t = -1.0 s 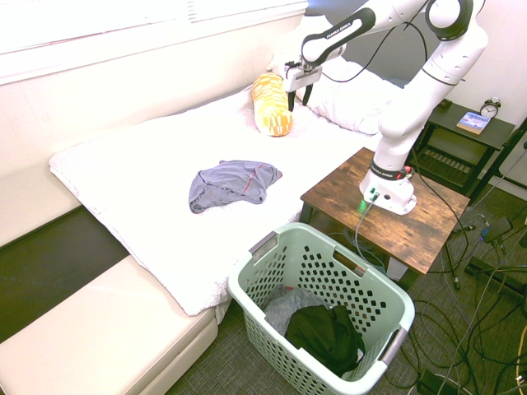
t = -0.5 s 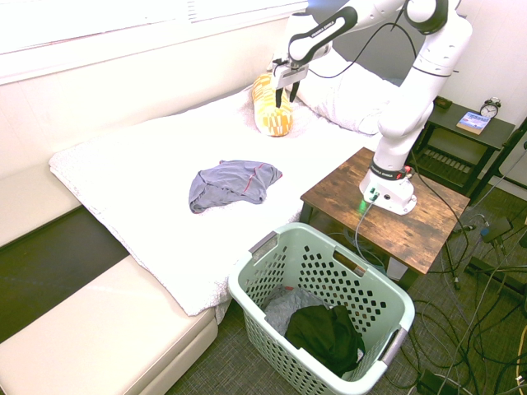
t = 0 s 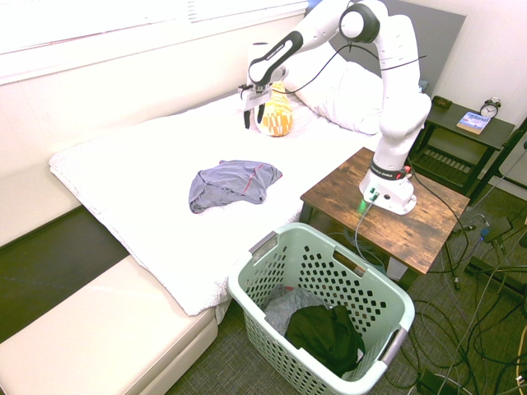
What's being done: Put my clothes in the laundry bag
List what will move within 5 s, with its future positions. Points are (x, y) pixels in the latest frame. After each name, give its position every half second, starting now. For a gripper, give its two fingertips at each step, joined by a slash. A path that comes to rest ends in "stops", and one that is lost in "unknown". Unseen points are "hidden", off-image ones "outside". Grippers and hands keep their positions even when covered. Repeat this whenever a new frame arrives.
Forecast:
gray garment with red stitching: (232, 184) (232, 184) (232, 184) (232, 184) (232, 184) (232, 183) (230, 183) (225, 178) (217, 164) (254, 171) (290, 199)
robot gripper: (247, 128)/(259, 123) (240, 163)/(250, 157) (246, 184)/(254, 176) (251, 192)/(259, 180) (254, 190)/(259, 180) (255, 187)/(259, 181) (253, 177)/(255, 174) (240, 155)/(242, 152) (223, 124)/(226, 122) (266, 124)/(268, 122) (298, 151)/(300, 148)

